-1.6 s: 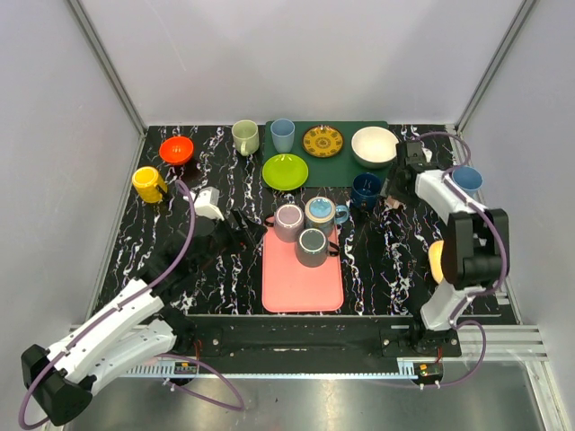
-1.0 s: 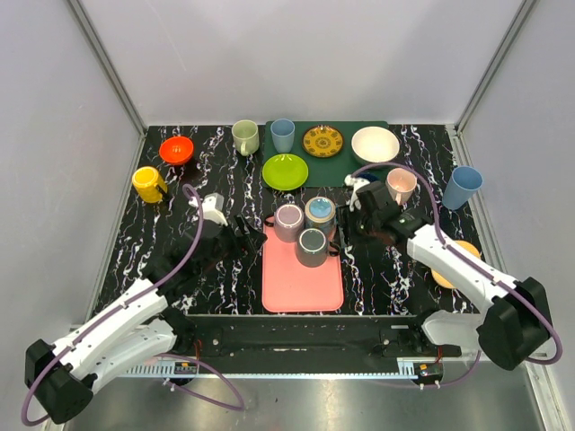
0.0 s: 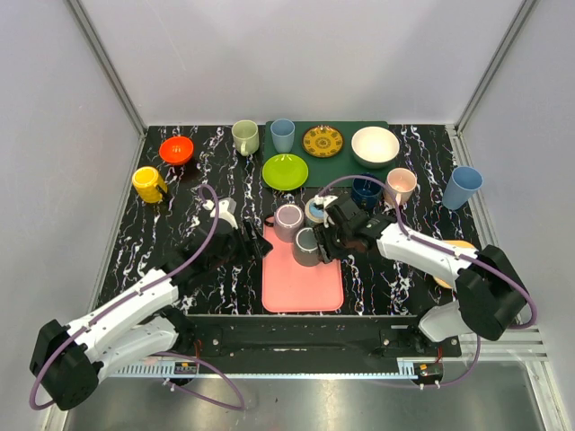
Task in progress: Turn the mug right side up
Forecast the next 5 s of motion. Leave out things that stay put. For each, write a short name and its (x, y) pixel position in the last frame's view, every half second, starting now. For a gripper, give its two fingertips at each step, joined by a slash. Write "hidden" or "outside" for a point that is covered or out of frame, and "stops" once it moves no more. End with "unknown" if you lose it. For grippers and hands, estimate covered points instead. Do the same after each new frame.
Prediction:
dark grey mug: (308, 247) (308, 247) (308, 247) (308, 248) (307, 250) (305, 253) (304, 253) (304, 248) (310, 236) (290, 221) (279, 216)
left gripper: (272, 247)/(260, 234) (271, 250)/(259, 236) (269, 253)/(258, 239) (269, 257)/(257, 243) (268, 258)/(256, 245) (267, 258)/(255, 244) (267, 257)/(255, 243) (267, 255)/(255, 242) (264, 250)/(252, 240) (278, 253)/(269, 245) (284, 246)/(277, 240)
right gripper: (323, 262)/(321, 244) (327, 261)/(323, 245) (330, 259)/(325, 245) (331, 256)/(326, 242) (329, 260)/(324, 245) (328, 268)/(322, 252) (321, 275)/(313, 262) (320, 270)/(315, 264) (321, 264)/(316, 259) (296, 250)/(298, 245) (284, 244)/(288, 238)

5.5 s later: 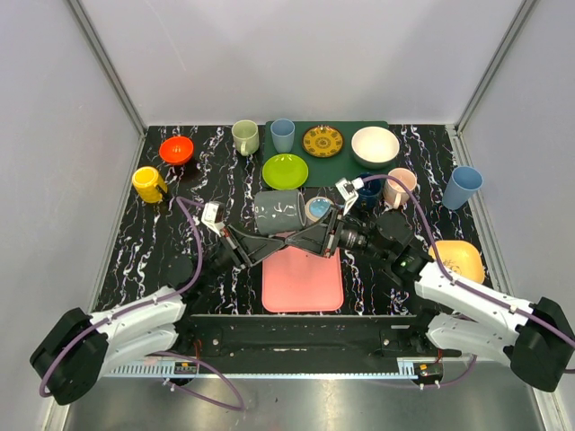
dark grey mug: (279, 213) (275, 207) (234, 161) (216, 144) (218, 137) stops
left gripper: (286, 242)/(281, 239) (279, 236)/(276, 233) (241, 189)/(237, 185) (222, 162)/(217, 160) (227, 155)/(222, 153) (231, 153)/(219, 151) (243, 161)/(228, 155) (268, 184)/(258, 172) (266, 205)/(264, 188) (270, 220)/(268, 202) (266, 232)/(267, 213)
right gripper: (285, 242)/(289, 236) (289, 257)/(299, 244) (308, 233)/(323, 247) (317, 232)/(332, 250) (322, 226)/(335, 245) (325, 226)/(334, 244) (325, 227)/(332, 246) (324, 230)/(331, 250) (327, 233)/(338, 253) (327, 236)/(339, 255) (330, 238)/(341, 258)

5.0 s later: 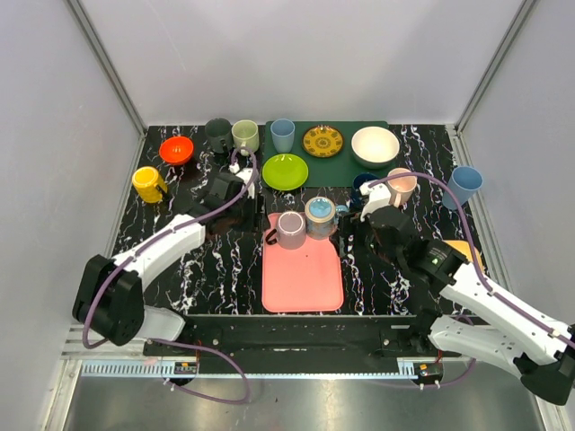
mauve mug: (289, 230) (289, 230) (290, 229) (290, 227) (288, 222) (277, 212) (276, 192) (280, 185) (279, 184) (279, 183) (289, 183)
left gripper: (266, 233)/(267, 214) (267, 242)/(272, 223) (269, 243)/(276, 229) (270, 240)/(276, 234) (269, 239)/(273, 235) (262, 234)/(266, 230) (274, 221)/(274, 216) (285, 214)/(281, 210) (285, 213)/(281, 209) (285, 212)/(281, 208) (284, 218)/(280, 209)
right gripper: (330, 238)/(341, 258) (331, 238)/(342, 259) (330, 238)/(342, 259) (330, 239)/(341, 260) (329, 241)/(341, 261) (320, 245)/(336, 263) (300, 241)/(318, 246) (289, 233)/(302, 220) (285, 227)/(295, 217) (282, 221)/(289, 214) (290, 220)/(295, 214)

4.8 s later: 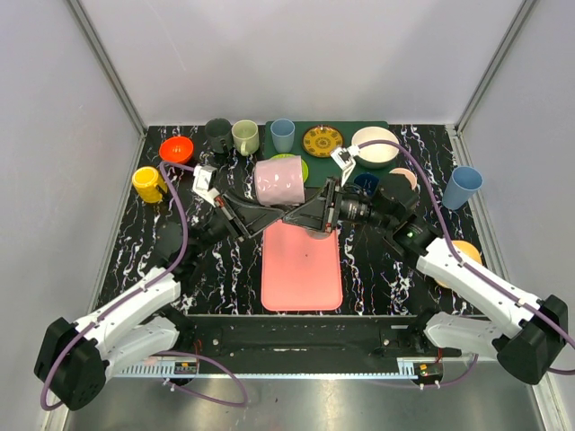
mauve mug: (279, 182) (310, 185) (394, 189) hidden hidden hidden hidden (430, 191) stops
left gripper: (286, 213)/(280, 207) (280, 227)/(279, 213) (258, 216)/(259, 208) (254, 220)/(257, 214) (252, 227)/(256, 218) (250, 235)/(257, 221) (249, 243)/(259, 224) (252, 244)/(263, 227) (285, 245)/(276, 234) (308, 243)/(300, 230) (310, 239)/(300, 225)
right gripper: (282, 220)/(287, 214) (307, 221)/(312, 215) (386, 222)/(390, 216) (408, 224)/(413, 220) (413, 219)/(418, 216) (412, 211)/(424, 216) (411, 202)/(429, 218) (371, 212)/(383, 216) (350, 200)/(361, 210) (342, 201)/(351, 213) (340, 217)/(346, 220)

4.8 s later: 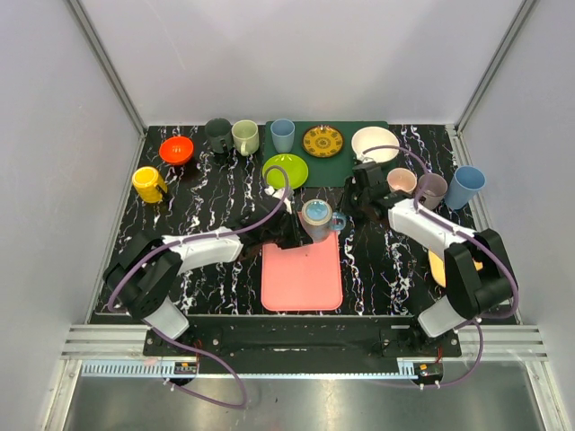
blue butterfly mug: (319, 220) (316, 223) (315, 224) (314, 224) (314, 222) (313, 210) (300, 198) (288, 194) (292, 193) (301, 194) (301, 191)
left gripper: (313, 242)/(303, 227) (305, 235)/(296, 222) (292, 234)/(281, 223) (281, 239)/(268, 228) (277, 241)/(264, 230) (273, 242)/(263, 235) (278, 245)/(273, 239) (294, 238)/(288, 230) (304, 226)/(297, 219) (310, 220)/(304, 214) (306, 216)/(301, 212)
right gripper: (341, 209)/(349, 221) (338, 228)/(341, 218) (328, 240)/(326, 221) (321, 240)/(315, 224) (322, 237)/(316, 227) (323, 224)/(323, 219) (312, 212)/(317, 208) (302, 211)/(306, 206) (304, 214)/(308, 209) (308, 220)/(313, 214) (309, 221)/(317, 213)

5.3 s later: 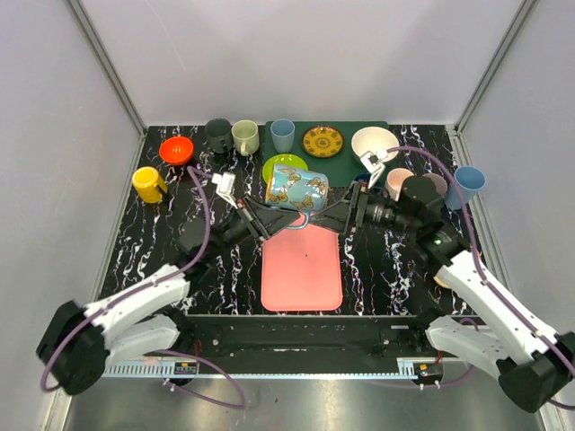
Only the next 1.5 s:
blue butterfly mug: (297, 190) (236, 162) (222, 180) (226, 171)
left gripper: (300, 215)/(296, 211) (240, 189)/(235, 185) (225, 200)/(219, 198) (234, 190)/(227, 189)
right gripper: (309, 222)/(320, 211) (340, 221)/(356, 238) (341, 231)/(355, 248) (338, 231)/(351, 246)

